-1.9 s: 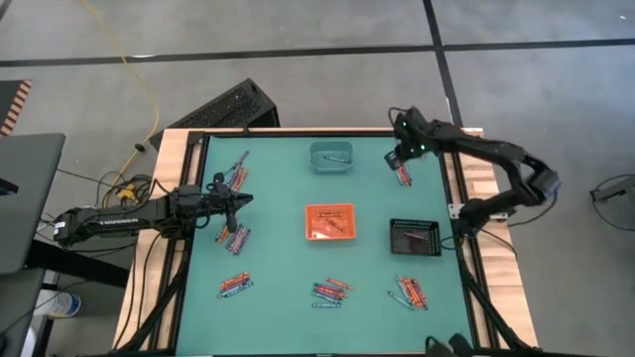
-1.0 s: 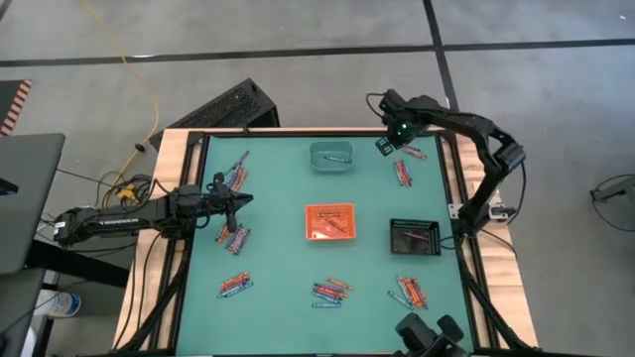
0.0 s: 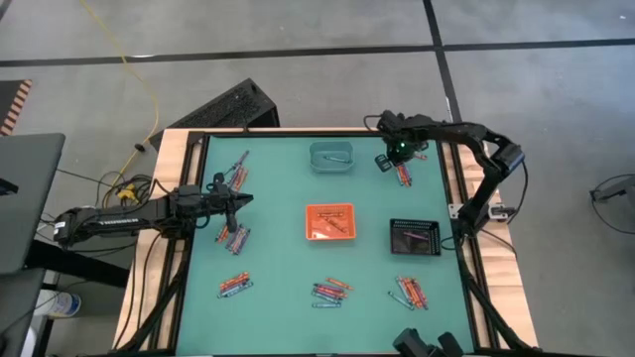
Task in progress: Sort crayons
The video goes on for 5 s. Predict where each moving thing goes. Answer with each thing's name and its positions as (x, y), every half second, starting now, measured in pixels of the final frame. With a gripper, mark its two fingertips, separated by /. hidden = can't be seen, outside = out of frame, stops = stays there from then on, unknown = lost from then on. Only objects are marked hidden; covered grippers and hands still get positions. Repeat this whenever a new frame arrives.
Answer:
orange crayon: (401, 174) (402, 174) (402, 172) (401, 171) (395, 164) (383, 159) (354, 179) (327, 208) (325, 214) stops
robot's right gripper: (395, 164)/(399, 162) (392, 165)/(395, 163) (393, 167)/(396, 165) (396, 167)/(396, 167) (392, 160)/(392, 160) (380, 151)/(380, 151) (344, 166)/(344, 165) (315, 204)/(315, 204) (313, 219)/(313, 219) (317, 219)/(317, 218) (320, 222)/(320, 216)

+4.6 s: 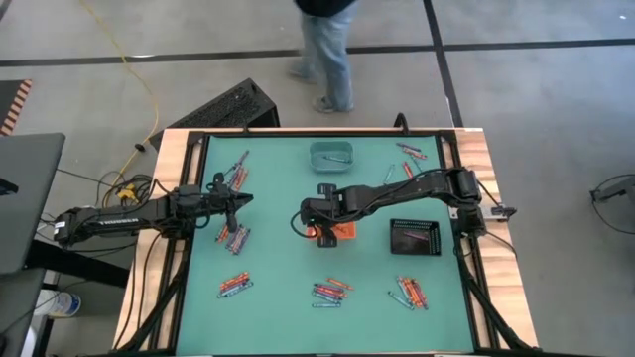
robot's left gripper: (253, 197)/(254, 198) (253, 197)/(254, 198) (253, 197)/(254, 198) (254, 197)/(254, 198) (247, 177)/(247, 177) (248, 156)/(248, 156) (246, 149)/(252, 152) (242, 151)/(248, 154) (244, 156)/(248, 158) (249, 153)/(249, 153) (275, 150)/(275, 151)
robot's right gripper: (317, 219)/(317, 218) (324, 222)/(324, 215) (327, 221)/(327, 214) (343, 208)/(342, 200) (349, 189)/(349, 182) (345, 185)/(345, 177) (345, 188)/(345, 180) (345, 195)/(345, 187) (344, 198)/(344, 191) stops

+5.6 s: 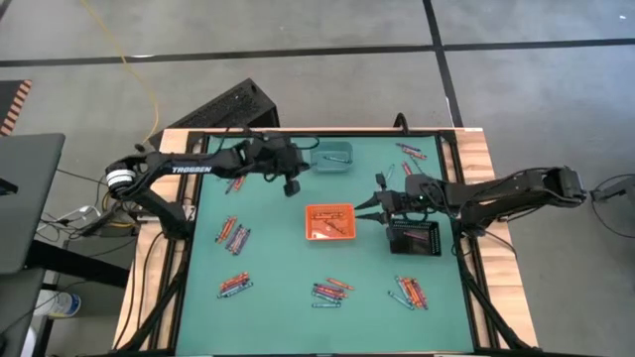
purple crayon: hidden hidden hidden (374, 225) (400, 228) (410, 230) (413, 237) (417, 244) stops
robot's left gripper: (310, 164)/(310, 165) (327, 157)/(327, 158) (356, 204)/(356, 204) (373, 221)/(373, 222) (401, 227)/(401, 228) (410, 229)/(410, 232) (406, 221)/(405, 229) (336, 183)/(335, 190) (279, 182)/(279, 188) (239, 167)/(243, 171) (228, 166)/(233, 169)
robot's right gripper: (356, 216)/(354, 209) (358, 219)/(358, 212) (369, 177)/(372, 171) (406, 141)/(412, 138) (411, 142)/(417, 140) (411, 143)/(417, 140) (411, 143)/(417, 140) (411, 143)/(416, 140) (403, 148)/(408, 144) stops

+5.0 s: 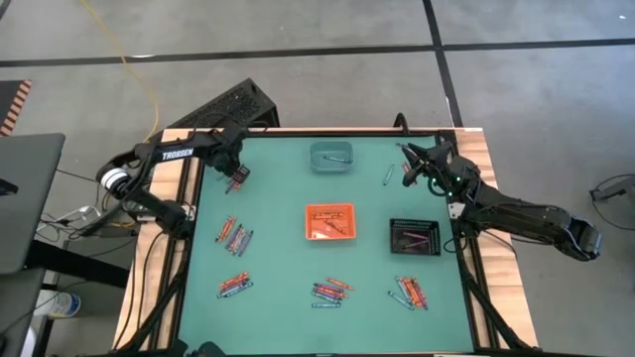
blue crayon: (227, 172) (227, 172) (250, 159) (289, 139) (318, 146) (328, 152) (333, 156) stops
robot's left gripper: (228, 166)/(233, 169) (230, 168)/(233, 171) (237, 161)/(238, 162) (292, 135)/(292, 135) (326, 144)/(326, 145) (329, 148)/(329, 149) (327, 148)/(328, 151) (315, 149)/(317, 154) (269, 197)/(270, 202) (259, 222)/(261, 228) (249, 229)/(253, 233)
robot's right gripper: (403, 148)/(408, 144) (403, 148)/(408, 144) (403, 148)/(408, 144) (403, 148)/(408, 144) (403, 148)/(408, 144) (403, 148)/(408, 144) (403, 148)/(408, 144) (403, 148)/(408, 144) (389, 165)/(392, 159) (379, 181)/(380, 174) (371, 185)/(371, 178)

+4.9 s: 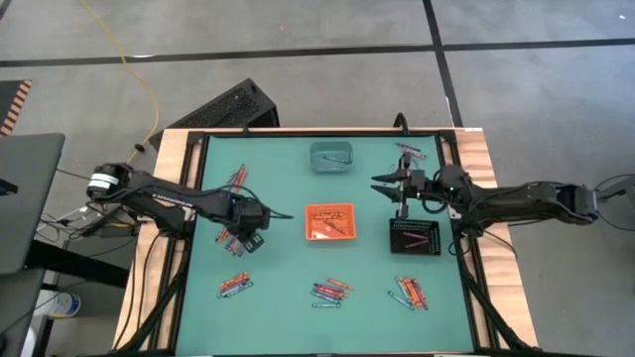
purple crayon: (245, 243) (245, 243) (245, 243) (248, 239) (250, 236) (262, 229) (312, 207) (355, 217) (398, 226) (410, 231) (412, 233)
robot's left gripper: (246, 229)/(250, 233) (252, 230)/(256, 235) (252, 230)/(256, 235) (252, 233)/(256, 237) (253, 233)/(254, 235) (275, 225)/(276, 226) (320, 202)/(320, 203) (368, 221)/(368, 222) (401, 225)/(401, 227) (414, 231)/(414, 232) (415, 228)/(415, 231)
robot's right gripper: (372, 185)/(372, 178) (370, 186)/(371, 178) (370, 186)/(371, 178) (370, 186)/(371, 178) (370, 186)/(371, 178) (371, 185)/(371, 178) (371, 185)/(371, 178) (381, 159)/(386, 153) (416, 149)/(422, 146) stops

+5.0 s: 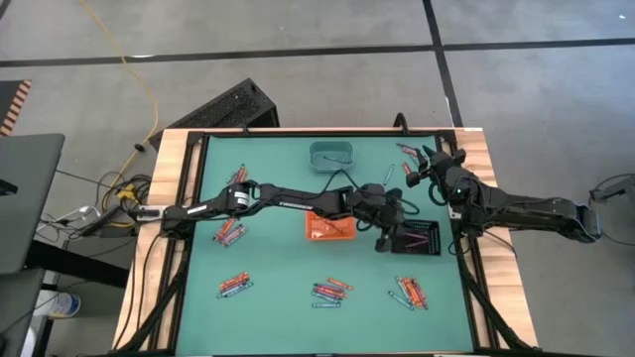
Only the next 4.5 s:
purple crayon: (412, 233) (414, 240) (415, 247) stops
red crayon: (240, 179) (240, 179) (240, 179) (240, 179) (240, 179) (240, 179) (245, 179) (265, 181) (310, 194) (327, 213)
robot's left gripper: (415, 228)/(415, 231) (394, 215)/(393, 223) (319, 183)/(319, 191) (263, 175)/(267, 181) (244, 174)/(249, 178) (245, 175)/(250, 179) (249, 180)/(250, 181) (276, 180)/(277, 181) (319, 196)/(319, 197) (340, 222)/(340, 223)
robot's right gripper: (417, 149)/(423, 147) (416, 150)/(423, 147) (415, 150)/(421, 147) (408, 154)/(414, 151) stops

